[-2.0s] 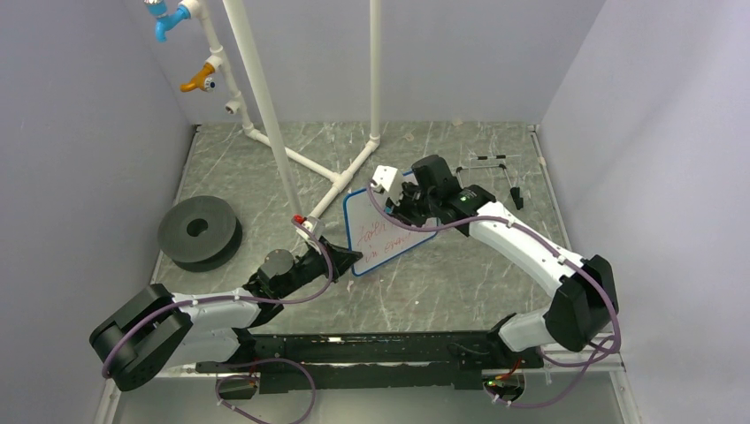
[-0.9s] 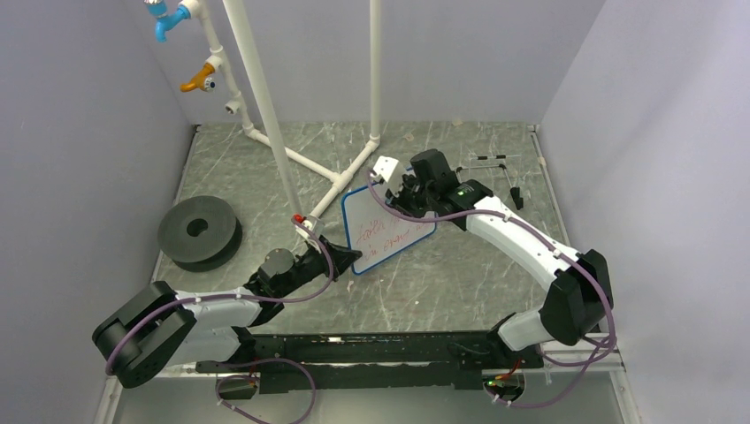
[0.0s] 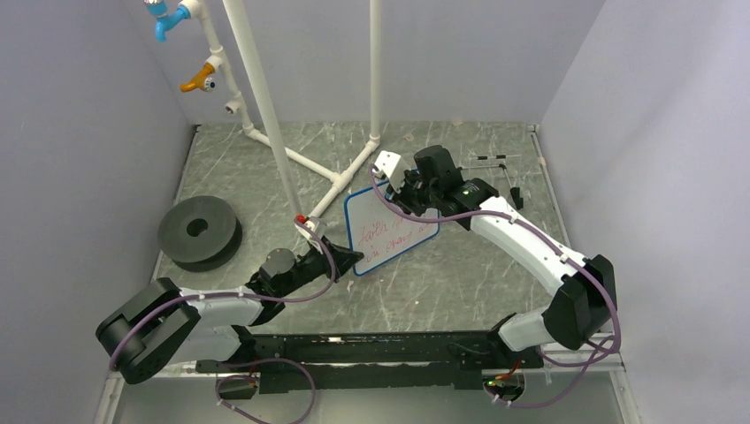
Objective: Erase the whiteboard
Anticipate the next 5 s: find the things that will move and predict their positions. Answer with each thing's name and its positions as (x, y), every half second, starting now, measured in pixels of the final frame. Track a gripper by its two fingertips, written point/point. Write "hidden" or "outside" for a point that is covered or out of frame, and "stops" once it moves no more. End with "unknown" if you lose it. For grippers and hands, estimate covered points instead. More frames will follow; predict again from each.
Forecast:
blue and black eraser: (394, 196) (392, 207) (398, 197) (398, 201) (400, 205) (401, 210) (406, 200) (408, 210) (400, 208) (403, 215) (411, 215)
robot's right gripper: (400, 200)/(401, 197) (403, 206)/(404, 204) (399, 201)/(400, 199) (410, 196)/(411, 194) (400, 201)/(401, 199) (411, 201)/(412, 199) (407, 211)/(409, 209) (413, 210)/(415, 208) (401, 220)/(401, 218) (416, 211)/(417, 209) (410, 221)/(411, 219)

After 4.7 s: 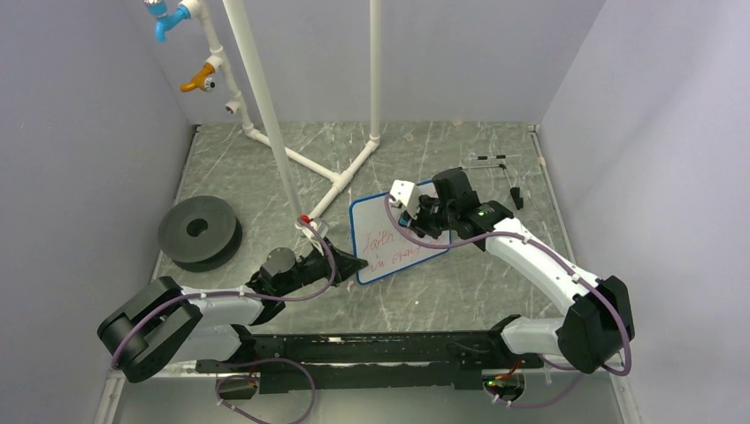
blue and black eraser: (407, 223) (414, 207) (412, 205) (411, 208) (414, 207) (414, 199) (413, 206) (415, 208) (416, 208) (417, 211) (423, 208)
robot's right gripper: (412, 225)/(412, 223) (418, 208)/(420, 206) (414, 225)/(415, 223) (421, 201)/(422, 199) (414, 223)/(415, 221) (420, 197)/(421, 195) (413, 221)/(414, 219) (423, 201)/(424, 199) (419, 226)/(420, 224) (425, 200)/(426, 198) (426, 218)/(427, 216)

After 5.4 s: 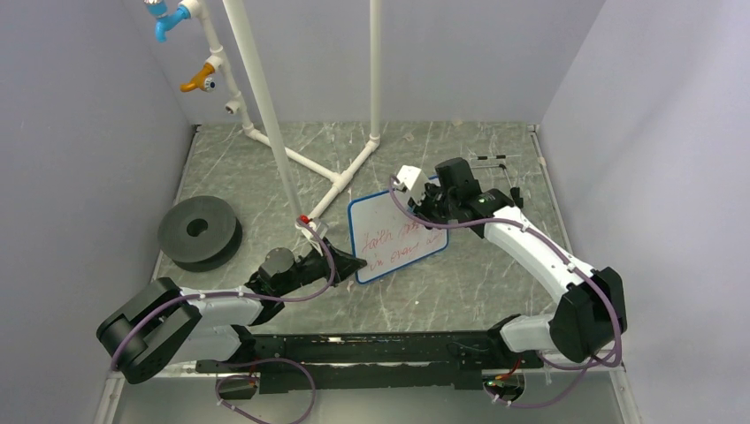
blue and black eraser: (417, 210) (426, 204) (425, 208) (422, 211) (426, 194) (421, 205) (428, 199) (425, 205) (426, 204) (431, 201) (436, 197)
robot's right gripper: (422, 215)/(423, 213) (431, 209)/(432, 207) (423, 209)/(424, 207) (430, 212)/(431, 211) (428, 197)/(429, 195) (426, 211)/(427, 209) (432, 202)/(434, 200) (434, 204)/(436, 202) (440, 201)/(442, 200) (434, 215)/(435, 213) (439, 202)/(440, 200)

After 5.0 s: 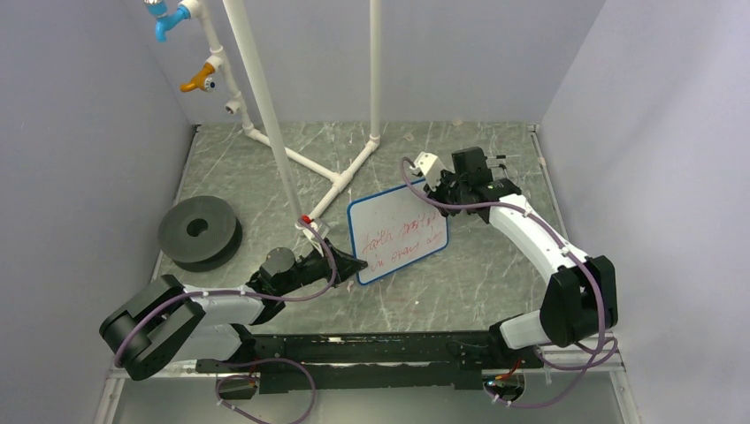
blue and black eraser: (436, 197) (432, 214) (411, 203) (416, 205) (382, 215) (430, 199) (446, 205) (444, 212) (450, 211) (455, 204) (458, 201)
robot's right gripper: (439, 203)/(440, 201) (433, 219)/(434, 217) (413, 204)/(414, 202) (421, 207)/(423, 205) (378, 218)/(380, 215) (431, 205)/(432, 204) (450, 206)/(452, 205) (443, 219)/(444, 217) (455, 211)/(457, 209) (448, 213)/(450, 212) (458, 211)/(459, 209)

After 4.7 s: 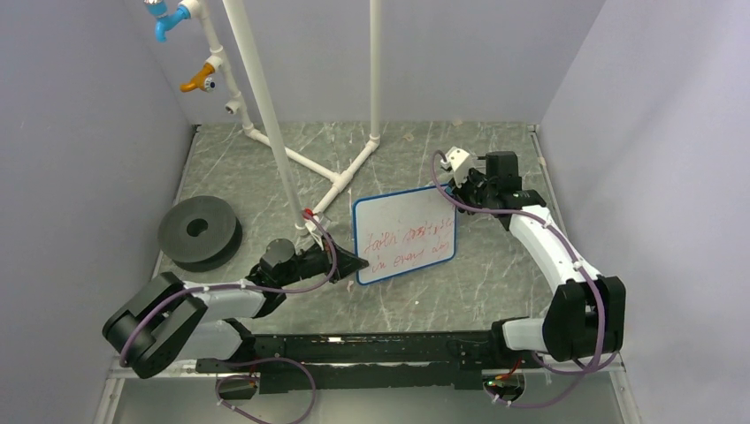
blue and black eraser: (458, 196) (458, 206) (458, 216) (459, 218) (462, 201) (460, 219) (460, 210) (459, 201) (457, 201) (456, 208) (452, 214)
robot's right gripper: (457, 198)/(458, 196) (456, 220)/(458, 218) (461, 207)/(463, 205) (463, 224)/(464, 222) (466, 198)/(468, 196) (467, 222)/(468, 220) (467, 200)/(468, 198) (461, 217)/(462, 215) (460, 201)/(461, 199) (461, 214)/(462, 212) (462, 200)/(463, 198)

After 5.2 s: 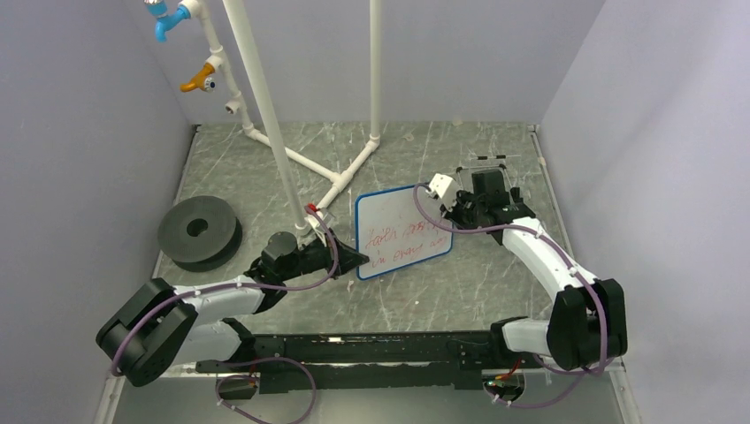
blue and black eraser: (450, 217) (457, 196) (423, 214) (403, 209) (390, 205) (396, 198) (417, 192) (408, 193) (388, 218) (371, 233) (374, 221)
robot's right gripper: (454, 218)/(455, 216) (458, 200)/(460, 198) (425, 217)/(426, 215) (407, 200)/(408, 199) (412, 197)/(413, 195) (420, 188)/(421, 187) (402, 199)/(404, 198) (406, 195)/(408, 194) (389, 220)/(390, 218) (372, 237)/(373, 234) (382, 224)/(382, 222)

